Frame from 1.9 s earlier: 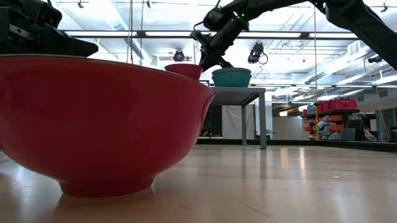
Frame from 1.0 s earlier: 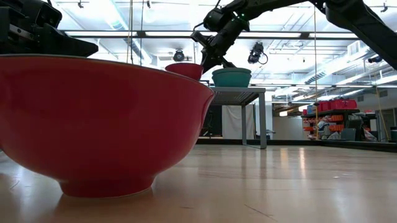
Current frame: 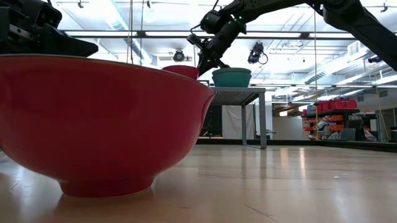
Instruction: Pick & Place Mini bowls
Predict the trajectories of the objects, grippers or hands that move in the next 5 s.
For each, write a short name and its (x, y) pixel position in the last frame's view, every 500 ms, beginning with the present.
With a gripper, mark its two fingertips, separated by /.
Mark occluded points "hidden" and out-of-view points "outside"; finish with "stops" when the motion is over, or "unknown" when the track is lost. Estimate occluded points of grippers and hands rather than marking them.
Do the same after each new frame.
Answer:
small red bowl with patterned interior: (180, 76) (179, 74) (179, 72) (178, 70) (188, 54) (198, 37) (208, 21) (219, 4) (219, 0) (212, 2) (210, 0)
robot's left gripper: (96, 48)/(93, 46) (96, 48)/(93, 46) (96, 48)/(93, 46) (96, 48)/(93, 46) (96, 48)/(93, 46) (96, 48)/(93, 46) (96, 48)/(93, 46) (96, 48)/(93, 46) (94, 15)/(92, 14) outside outside
robot's right gripper: (195, 76)/(195, 76) (193, 79)/(193, 79) (192, 76)/(192, 76) (193, 69)/(193, 69) (198, 54)/(198, 54) (209, 35)/(209, 35) (227, 9)/(227, 9) outside outside outside outside

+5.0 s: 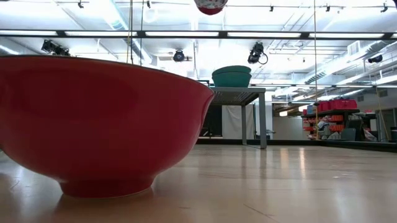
small red bowl with patterned interior: (210, 0) (211, 0) (211, 0) (210, 0) (208, 1) (200, 0) stops

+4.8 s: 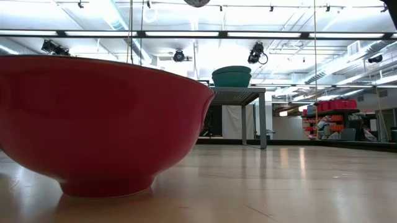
small red bowl with patterned interior: (197, 0) (197, 0) (197, 0) (195, 0) (193, 0) (193, 0) (194, 0) (190, 1) (187, 14) (181, 30) (186, 52)
robot's left gripper: outside outside outside outside outside outside outside outside (172, 14)/(172, 14) (166, 28)/(166, 28) (173, 48)/(173, 48)

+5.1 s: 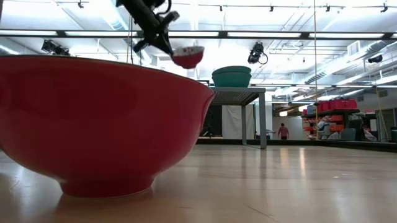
small red bowl with patterned interior: (187, 57) (183, 73) (177, 74) (177, 79) stops
robot's left gripper: (172, 55)/(172, 54) (168, 69)/(168, 69) (162, 71)/(162, 70) (161, 76)/(161, 76) (159, 79)/(160, 78) (158, 80)/(163, 77) (157, 78)/(164, 74) (164, 41)/(172, 34) (169, 29)/(175, 21) (179, 15)/(184, 6) outside

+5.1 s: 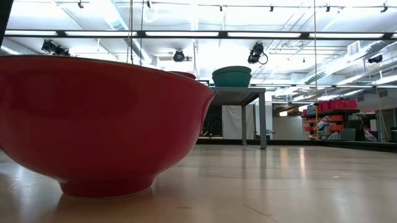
robot's left gripper: outside outside outside (186, 15)/outside outside outside outside outside outside outside outside

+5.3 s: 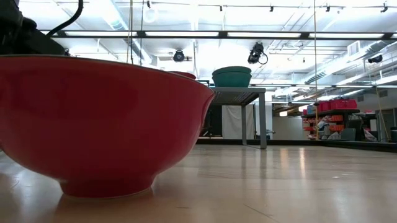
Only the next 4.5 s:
teal bowl with patterned interior: hidden hidden hidden hidden hidden hidden hidden (70, 55) (146, 28) (179, 26)
robot's left gripper: outside outside outside outside outside outside outside (53, 54)/(53, 53) (130, 29)/(131, 29) (160, 29)/(161, 29)

